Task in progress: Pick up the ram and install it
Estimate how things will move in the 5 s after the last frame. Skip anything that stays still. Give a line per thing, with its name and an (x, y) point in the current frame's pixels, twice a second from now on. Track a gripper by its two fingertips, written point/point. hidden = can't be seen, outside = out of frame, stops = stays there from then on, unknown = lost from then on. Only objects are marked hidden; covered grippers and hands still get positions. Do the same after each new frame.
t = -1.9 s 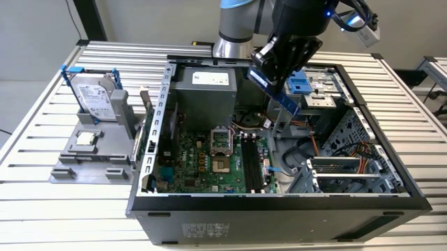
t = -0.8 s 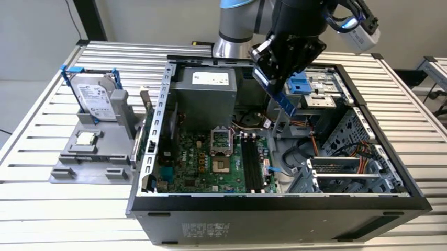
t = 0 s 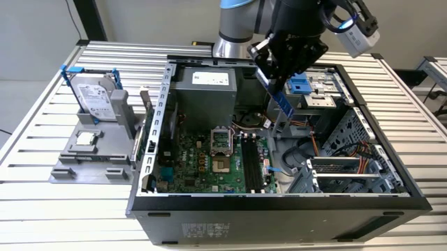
gripper: (274, 91)/(274, 91) (274, 91)/(274, 91) (275, 91)/(275, 91) (275, 91)/(275, 91) (275, 91)/(275, 91) (275, 91)/(275, 91) (275, 92)/(275, 92) (275, 94)/(275, 94) (277, 96)/(277, 96) (279, 97)/(279, 97) (281, 100)/(281, 100)

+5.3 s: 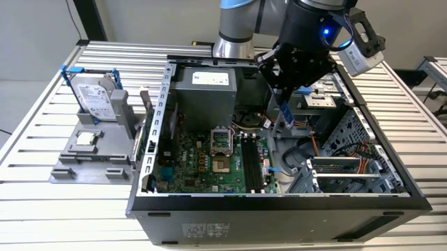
RAM stick: (280, 100) (280, 101) (279, 102) (279, 102) (279, 102) (279, 102) (279, 104) (278, 105) (277, 107) stops
gripper: (281, 101)/(281, 101) (281, 102)/(281, 102) (281, 103)/(281, 103) (281, 103)/(281, 103) (281, 103)/(281, 103) (281, 103)/(281, 103) (281, 104)/(281, 104) (280, 106)/(280, 106) (279, 108)/(279, 108) stops

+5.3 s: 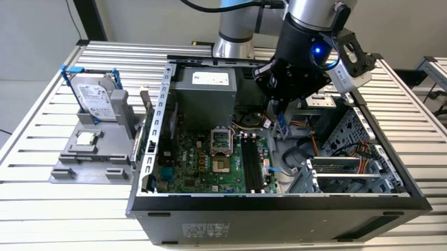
RAM stick: (276, 110) (275, 111) (275, 112) (275, 114) (273, 116) (272, 119) (270, 122) (268, 125) (266, 128) (265, 131) (263, 135)
gripper: (278, 111)/(278, 111) (278, 111)/(278, 111) (278, 111)/(278, 111) (277, 114)/(277, 114) (276, 117)/(276, 117) (275, 120)/(275, 120) (274, 123)/(274, 123) (272, 126)/(272, 126) (270, 129)/(270, 129) (268, 132)/(268, 132) (265, 135)/(265, 135)

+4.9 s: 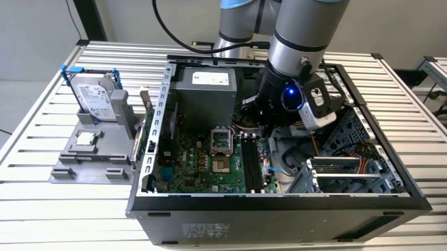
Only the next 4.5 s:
RAM stick: (263, 134) (263, 139) (263, 144) (263, 150) (263, 152) (263, 153) (262, 157) stops
gripper: (266, 134)/(266, 134) (265, 138)/(265, 138) (265, 144)/(265, 144) (264, 150)/(264, 150) (265, 153)/(265, 153) (264, 153)/(264, 153) (262, 157)/(262, 157) stops

